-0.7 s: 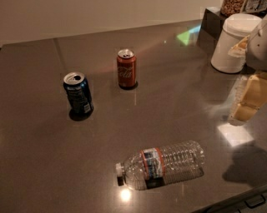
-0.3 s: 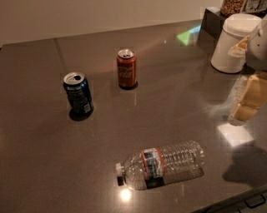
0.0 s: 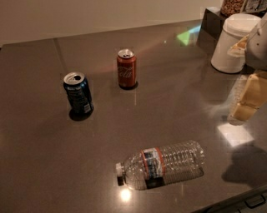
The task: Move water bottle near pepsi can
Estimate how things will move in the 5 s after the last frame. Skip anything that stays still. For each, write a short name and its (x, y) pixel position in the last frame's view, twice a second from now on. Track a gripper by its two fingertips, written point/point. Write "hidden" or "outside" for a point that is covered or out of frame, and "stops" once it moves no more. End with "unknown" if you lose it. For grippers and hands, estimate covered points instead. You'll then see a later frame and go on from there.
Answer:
clear plastic water bottle: (161, 163) (161, 163) (161, 163) (161, 163) (161, 163) (161, 163) (159, 160) (155, 153) (143, 135) (131, 119) (122, 116)
robot gripper: (234, 122)/(229, 52) (218, 141)/(209, 66) (204, 159)/(190, 83) (194, 175)/(176, 98) (194, 185)/(172, 108) (191, 189)/(169, 121) (184, 178)/(169, 133) (178, 165)/(168, 136) (166, 147)/(158, 119) (152, 130)/(147, 105) (143, 127)/(139, 103)

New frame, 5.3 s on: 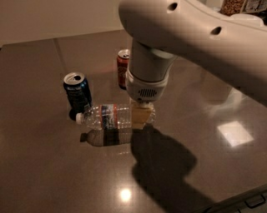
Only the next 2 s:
clear plastic water bottle: (116, 116) (106, 119) (101, 120) (98, 118) (97, 116)
robot gripper: (137, 127)/(134, 103) (127, 130)/(125, 105) (121, 130)/(120, 105) (117, 129)/(116, 104) (116, 128)/(115, 102)

